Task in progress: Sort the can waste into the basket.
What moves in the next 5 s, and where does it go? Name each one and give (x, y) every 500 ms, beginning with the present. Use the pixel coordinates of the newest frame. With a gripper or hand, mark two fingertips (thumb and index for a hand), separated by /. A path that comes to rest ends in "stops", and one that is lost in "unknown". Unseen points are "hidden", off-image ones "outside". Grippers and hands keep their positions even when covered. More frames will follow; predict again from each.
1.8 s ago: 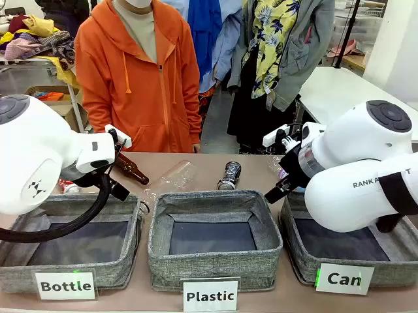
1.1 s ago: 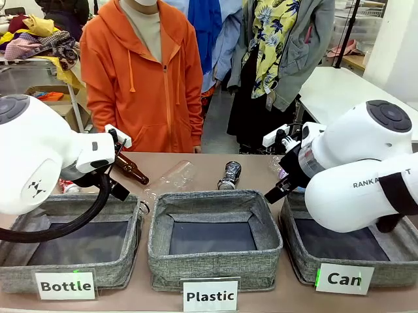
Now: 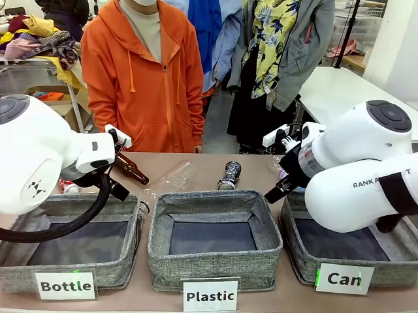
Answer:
small plastic bottle with blue cap: (287, 173) (287, 173) (287, 173) (287, 173) (287, 173) (287, 173) (287, 173) (287, 173) (287, 173) (274, 156) (240, 177)
hand on the left: outside outside outside outside outside outside outside outside (137, 151)/(133, 155) (145, 151)/(140, 155) outside
hand on the right: (196, 152)/(199, 156) (196, 152)/(199, 156) (196, 152)/(199, 156) (196, 152)/(199, 156) (196, 152)/(199, 156) (196, 152)/(200, 156) (218, 143)/(222, 148) (254, 149)/(267, 151) (268, 165)/(285, 163) (259, 153)/(274, 149) (235, 162)/(247, 170)
robot's left gripper: (125, 198)/(102, 183) (138, 194)/(116, 179) (138, 186)/(121, 182) (17, 146)/(25, 165) outside outside outside (5, 95)/outside (49, 121)/(16, 129) (52, 145)/(16, 155) (57, 145)/(22, 154)
robot's right gripper: (288, 183)/(266, 199) (288, 178)/(266, 193) (292, 175)/(273, 177) (363, 163)/(363, 140) (403, 174)/(410, 144) (404, 178)/(411, 148) stops

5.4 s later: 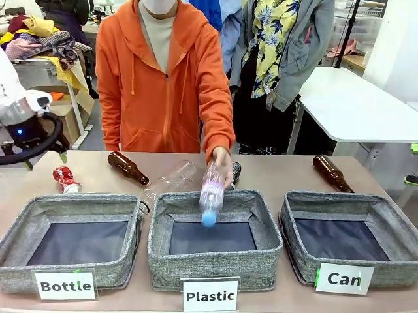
crushed red can: (67, 181) (68, 181) (63, 181) (61, 181) (60, 177) (58, 168) (39, 142) (17, 167) (51, 176) (154, 172) (285, 176)
small plastic bottle with blue cap: (213, 193) (207, 227) (202, 230) (197, 232) stops
brown glass bottle: (332, 174) (332, 174) (332, 174) (332, 174) (332, 174) (332, 174) (332, 174) (332, 174) (332, 174) (319, 167) hidden
hand on the right: (215, 168)/(225, 186) (210, 192)/(220, 211) (197, 163)/(203, 172) (191, 152)/(196, 156) (191, 152)/(196, 156) (193, 152)/(197, 156) (200, 153)/(204, 157) (249, 144)/(253, 150) (300, 159)/(313, 158) (307, 163)/(323, 161) (247, 139)/(256, 142)
robot's left gripper: (64, 162)/(32, 168) (73, 181)/(43, 187) (76, 182)/(47, 187) (66, 186)/(63, 186) (66, 184)/(63, 184) (68, 178)/(59, 179) (53, 142)/(45, 142) (3, 200)/(2, 194) (18, 194)/(18, 189) (174, 186)/(176, 177) (274, 179)/(274, 170)
robot's right gripper: (405, 179)/(412, 149) (405, 179)/(412, 149) (405, 179)/(412, 149) (405, 179)/(412, 149) (405, 179)/(412, 149) (405, 179)/(412, 149) (405, 179)/(412, 148) (405, 179)/(412, 148) (405, 179)/(412, 148) outside outside

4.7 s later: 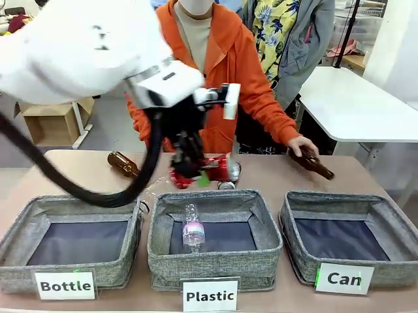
crushed red can: (203, 171) (340, 179) (362, 192) (346, 218) (343, 232) stops
brown glass bottle: (310, 162) hidden hidden hidden hidden (70, 239) (64, 240) (59, 241) stops
hand on the left: outside (193, 128)/(192, 134) outside outside outside (90, 214)/(67, 233) (136, 149)/(125, 159) (153, 122)/(147, 128) outside (144, 129)/(144, 134) (135, 151)/(127, 160)
hand on the right: (300, 156)/(314, 157) (212, 128)/(217, 131) outside outside outside (173, 121)/(172, 125) (167, 121)/(165, 126) outside (171, 120)/(169, 126) (173, 126)/(172, 131) (198, 148)/(203, 151)
robot's left gripper: (207, 184)/(209, 176) (332, 191)/(330, 181) (366, 205)/(363, 196) (364, 204)/(358, 190) (367, 206)/(355, 179) (336, 196)/(322, 171) (264, 187)/(249, 167) (261, 179)/(243, 166) (151, 137)/(140, 148) outside/(5, 140) (1, 108)/(16, 140)
robot's right gripper: outside outside outside outside outside outside outside outside (373, 168)/(386, 131) (367, 173)/(376, 134) (366, 174)/(375, 136)

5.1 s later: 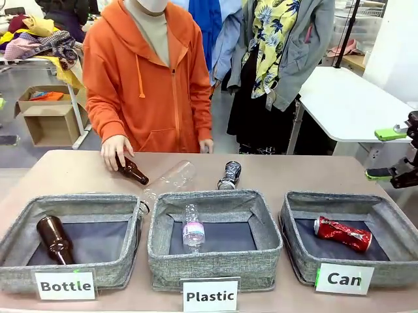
crushed black can: (229, 177) (229, 177) (229, 177) (229, 177) (229, 177) (229, 177) (229, 177) (229, 177) (234, 178) (236, 178) (251, 155)
brown glass bottle: (127, 168) (127, 166) (112, 143) (102, 205) (105, 233) (111, 239) (101, 239) (95, 239) stops
hand on the left: (133, 155)/(123, 166) (133, 158)/(121, 174) (116, 130)/(108, 156) (113, 190)/(92, 216) (108, 190)/(96, 207) (112, 153)/(119, 158) (145, 140)/(145, 147) outside outside outside (138, 136)/(140, 145)
hand on the right: (203, 152)/(210, 155) (202, 151)/(205, 155) (204, 152)/(208, 155) (201, 150)/(203, 154) (199, 150)/(201, 154) (199, 151)/(201, 155) (196, 151)/(199, 155) (193, 151)/(197, 155) (194, 151)/(198, 155) (197, 152)/(200, 156) (206, 155)/(210, 158)
robot's left gripper: (1, 107)/(17, 139) outside/(12, 139) outside/(12, 139) outside/(9, 140) outside outside outside outside outside stops
robot's right gripper: (366, 174)/(375, 136) (366, 174)/(375, 136) (363, 174)/(369, 137) (306, 158)/(287, 131) (269, 155)/(241, 141) (251, 170)/(225, 159) (250, 180)/(225, 171) (243, 185)/(221, 177) (243, 186)/(228, 182) (240, 186)/(230, 183) (255, 160)/(243, 157)

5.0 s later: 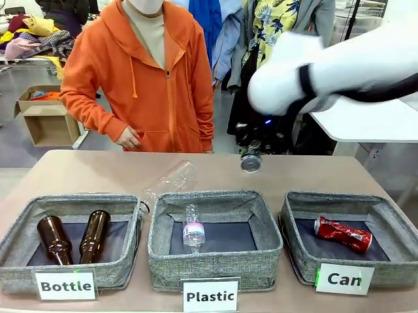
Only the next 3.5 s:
crushed black can: (251, 155) (336, 179) (368, 191) (357, 203) (325, 248) (329, 239) stops
small plastic bottle with blue cap: (193, 231) (193, 231) (193, 231) (193, 231) (193, 231) (187, 229) stops
large clear plastic bottle: (168, 186) (167, 186) (167, 183) (192, 155) (212, 207) (215, 236) (215, 242) (215, 242)
hand on the left: (138, 136)/(140, 145) (161, 168)/(175, 168) (165, 179)/(184, 175) (189, 147)/(208, 140) (207, 198)/(234, 199) (195, 167)/(207, 173) (174, 129)/(173, 134) outside
hand on the right: (206, 155)/(210, 158) (207, 153)/(211, 156) (210, 153)/(213, 156) (214, 153)/(217, 156) (214, 153)/(217, 156) (212, 154)/(216, 157) (205, 155)/(208, 158) (197, 155)/(201, 158)
robot's right gripper: (255, 160)/(243, 157) (333, 182)/(322, 180) (367, 198)/(358, 198) (362, 195)/(352, 195) (367, 191)/(349, 190) (354, 181)/(348, 156) (350, 144)/(363, 106) (349, 150)/(360, 112)

